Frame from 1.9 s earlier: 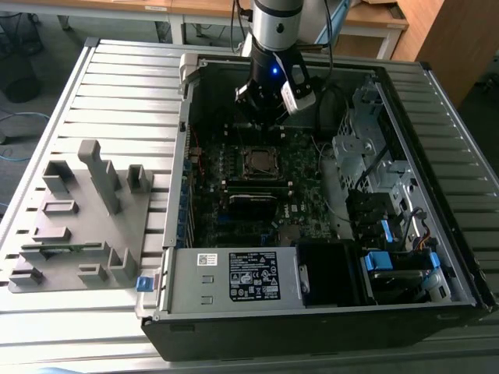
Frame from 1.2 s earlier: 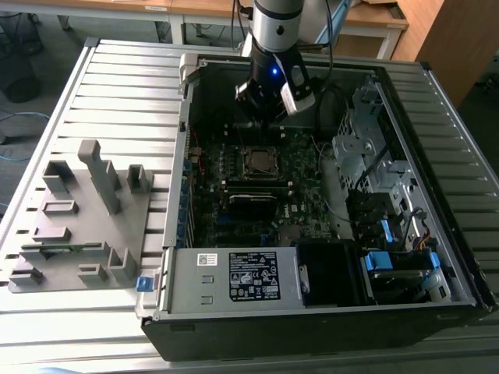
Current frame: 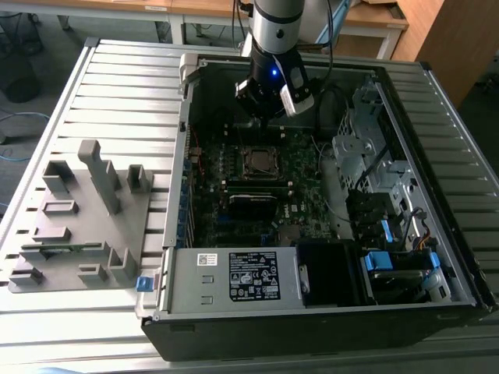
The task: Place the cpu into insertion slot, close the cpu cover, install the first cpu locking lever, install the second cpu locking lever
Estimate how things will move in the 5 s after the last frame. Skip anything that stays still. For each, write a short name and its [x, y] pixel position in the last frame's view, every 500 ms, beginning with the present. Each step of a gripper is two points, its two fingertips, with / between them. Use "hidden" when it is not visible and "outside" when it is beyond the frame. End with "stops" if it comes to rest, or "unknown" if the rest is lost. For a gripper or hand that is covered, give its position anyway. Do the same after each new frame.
gripper: [252, 141]/[252, 141] [251, 141]/[251, 141] [248, 141]/[247, 141] [244, 141]/[244, 141] [244, 141]/[244, 141] [244, 141]/[243, 141] [244, 139]/[244, 139] [244, 139]/[244, 139] [242, 139]/[242, 139] [239, 139]/[238, 139] [235, 139]/[235, 139]

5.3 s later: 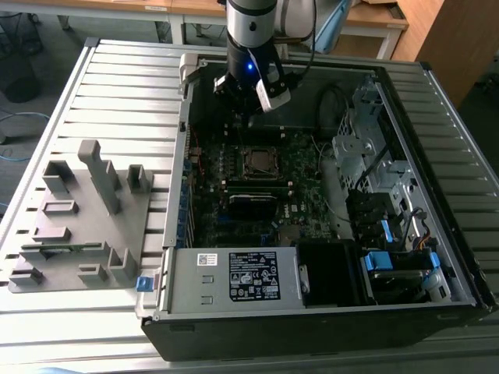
gripper: [233, 139]/[233, 139] [229, 139]/[229, 139] [226, 139]/[226, 139] [223, 139]/[223, 139] [223, 139]/[223, 139] [222, 139]/[222, 139] [221, 139]/[220, 139] stops

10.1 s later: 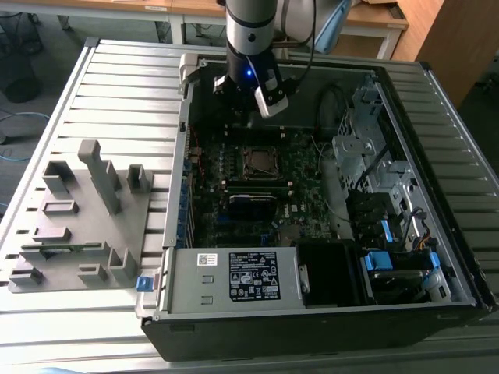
metal CPU locking lever: [246, 133] [250, 135] [253, 136] [256, 138] stops
gripper: [232, 135]/[232, 135] [235, 135]/[235, 135] [236, 135]/[236, 135] [237, 135]/[237, 135] [237, 135]/[237, 135] [238, 135]/[238, 135] [241, 136]/[240, 136] [242, 137]/[241, 137] stops

